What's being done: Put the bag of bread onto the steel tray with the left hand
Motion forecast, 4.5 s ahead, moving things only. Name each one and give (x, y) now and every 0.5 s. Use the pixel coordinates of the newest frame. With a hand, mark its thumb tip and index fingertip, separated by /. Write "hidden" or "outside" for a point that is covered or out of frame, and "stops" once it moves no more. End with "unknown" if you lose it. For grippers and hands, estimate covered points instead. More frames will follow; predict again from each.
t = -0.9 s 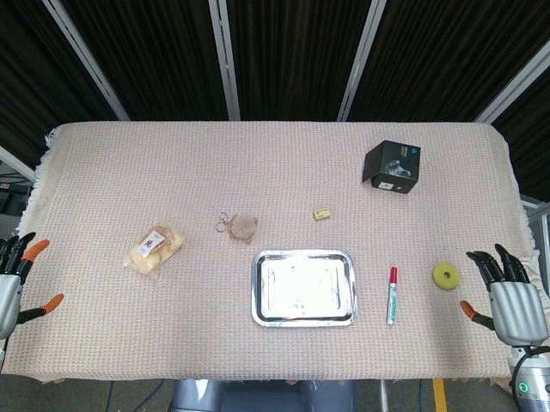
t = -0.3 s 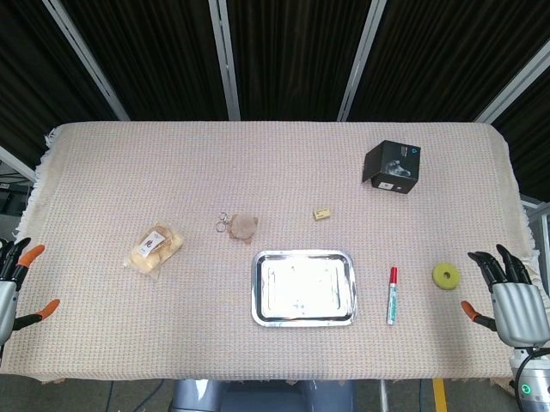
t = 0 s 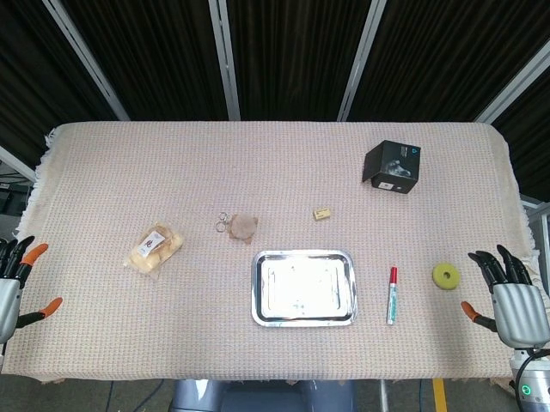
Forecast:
clear bag of bread: (155, 250) (155, 250) (155, 250) (155, 250) (165, 253) (203, 261) (265, 278) (290, 291) (289, 296) (289, 296)
left robot hand: (61, 299)/(47, 245) (77, 294)/(70, 239) (113, 281)/(117, 225) (145, 275)/(154, 223) (166, 267)/(175, 232) (205, 271)/(216, 246) (261, 288)/(285, 258) (254, 284)/(284, 241) (164, 272)/(174, 219) (95, 279)/(90, 225)
right robot hand: (462, 303)/(469, 254) (462, 303)/(469, 254) (470, 305)/(479, 255) (477, 306)/(486, 256) (477, 305)/(487, 255) (476, 304)/(486, 255) (477, 305)/(487, 255) (481, 306)/(492, 256) (483, 301)/(496, 251) (482, 297)/(497, 245)

